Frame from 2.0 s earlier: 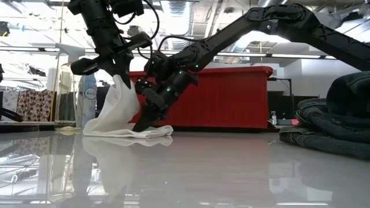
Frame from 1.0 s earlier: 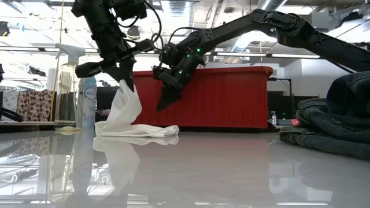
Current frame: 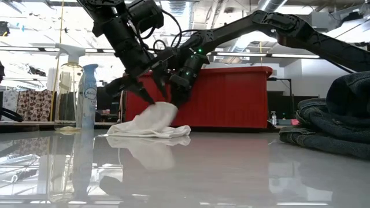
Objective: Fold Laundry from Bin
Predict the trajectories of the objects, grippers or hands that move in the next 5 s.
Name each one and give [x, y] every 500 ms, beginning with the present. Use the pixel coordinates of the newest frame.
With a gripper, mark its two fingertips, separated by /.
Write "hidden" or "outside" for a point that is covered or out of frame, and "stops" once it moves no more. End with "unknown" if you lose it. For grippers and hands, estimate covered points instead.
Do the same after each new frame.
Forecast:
white cloth: [151, 124] [152, 125] [152, 125] [152, 125] [152, 125] [152, 125] [150, 125] [160, 125] [177, 123] [201, 84] [217, 46]
red plastic bin: [198, 97] [200, 93] [203, 89] [203, 90] [199, 100] stops
robot's left gripper: [156, 102]/[166, 96] [146, 92]/[160, 84] [117, 106]/[130, 102] [115, 115]/[128, 111] [111, 117]/[124, 113] [119, 123]/[132, 117] [122, 131]/[135, 123] [130, 138]/[140, 132] [150, 125]/[150, 125] [196, 61]/[196, 60] [213, 9]/[213, 9]
robot's right gripper: [169, 112]/[169, 112] [178, 89]/[178, 89] [184, 63]/[184, 63] [177, 92]/[177, 93] [177, 89]/[177, 89] [184, 17]/[184, 17] [188, 1]/[188, 1] outside outside outside outside

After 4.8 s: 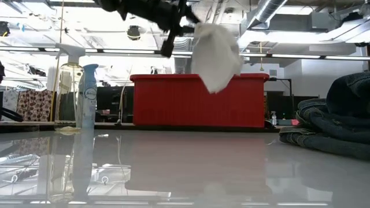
white cloth: [216, 56] [217, 31] [243, 14] [286, 3] [344, 27] [361, 31] [361, 17] hidden hidden hidden hidden
robot's left gripper: [208, 28]/[208, 28] outside outside outside outside outside outside outside outside outside outside

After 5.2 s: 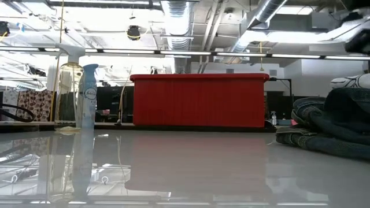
white cloth: hidden hidden hidden [164, 1] [195, 8] [234, 28] [237, 62] [232, 72] [228, 75] stops
folded blue jeans: [339, 123] [312, 128] [273, 124] [258, 120] [251, 119] stops
black-and-white patterned cloth: [360, 83] [340, 77] [297, 68] [265, 75] [252, 77] stops
folded gray cloth: hidden hidden [302, 91] [263, 97] [247, 99] stops
robot's left gripper: outside outside outside outside outside [231, 5]/[231, 5] [233, 53]/[233, 53] [215, 81]/[215, 81] [211, 87]/[211, 87] [213, 83]/[213, 83] [201, 75]/[201, 75]
robot's right gripper: outside outside [226, 120]/[226, 120] outside outside outside outside outside [252, 15]/[252, 15] [245, 95]/[245, 95] [244, 108]/[244, 108]

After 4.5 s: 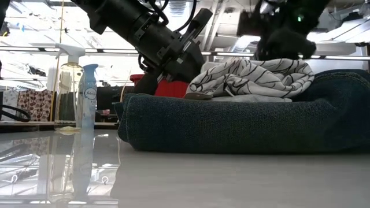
robot's left gripper: [213, 83]/[213, 83] [201, 75]/[201, 75] [190, 84]/[203, 69] [208, 34]/[215, 17] [205, 90]/[206, 89] [207, 84]/[207, 84] [209, 79]/[209, 79] [222, 48]/[223, 48] outside [160, 6]/[160, 6] [152, 22]/[155, 17]
robot's right gripper: [245, 95]/[245, 95] [244, 108]/[244, 108] [244, 109]/[244, 109] [243, 109]/[243, 109] [243, 109]/[243, 109] [233, 76]/[233, 76] [239, 87]/[239, 87] [245, 71]/[245, 71] [221, 17]/[221, 17] [206, 50]/[206, 50] [202, 69]/[203, 69]

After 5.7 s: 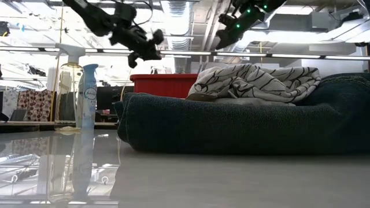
robot's left gripper: [160, 54]/[160, 54] [167, 75]/[167, 75] [167, 81]/[167, 81] [164, 76]/[164, 76] [151, 26]/[151, 26] [145, 29]/[145, 29] [156, 60]/[156, 60] [154, 71]/[154, 70] [161, 32]/[162, 30] [153, 15]/[154, 1] [135, 17]/outside
robot's right gripper: [215, 46]/[215, 46] [216, 50]/[216, 50] [215, 50]/[215, 50] [216, 50]/[216, 50] [233, 48]/[233, 48] [245, 50]/[245, 50] [225, 71]/[225, 71] [217, 78]/[217, 78] [221, 47]/[222, 48] [232, 44]/[233, 52] [256, 59]/[263, 68]

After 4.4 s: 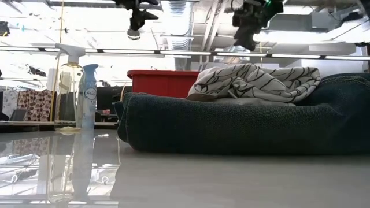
white cloth: [225, 79] [225, 79] [225, 79] [225, 79] [225, 79] [225, 79] [225, 79] [225, 79] [225, 79] [212, 79] [212, 78]
folded blue jeans: [253, 120] [253, 120] [253, 120] [253, 120] [253, 120] [253, 120] [253, 120] [253, 120] [253, 120] [239, 120] [239, 120]
black-and-white patterned cloth: [255, 84] [255, 84] [255, 84] [255, 84] [255, 84] [255, 84] [255, 84] [255, 84] [255, 84] [240, 84] [240, 84]
folded gray cloth: [251, 102] [251, 102] [251, 102] [251, 102] [251, 102] [251, 102] [251, 102] [251, 102] [251, 102] [236, 102] [236, 103]
robot's left gripper: [157, 13]/[157, 1] [139, 15]/outside [144, 36]/[148, 16] [152, 54]/[158, 27] [161, 71]/[171, 39] [155, 76]/[167, 42] [151, 86]/[165, 55] [143, 93]/[153, 62] [155, 123]/[168, 90] [164, 135]/[180, 102] [174, 140]/[189, 113]
robot's right gripper: [231, 38]/[231, 45] [253, 62]/[259, 70] [270, 54]/[277, 63] [284, 68]/[300, 85] [276, 77]/[297, 96] [278, 91]/[306, 117] [299, 103]/[331, 127] [288, 109]/[316, 137] [283, 108]/[309, 136] [261, 115]/[285, 143] [252, 125]/[271, 147]

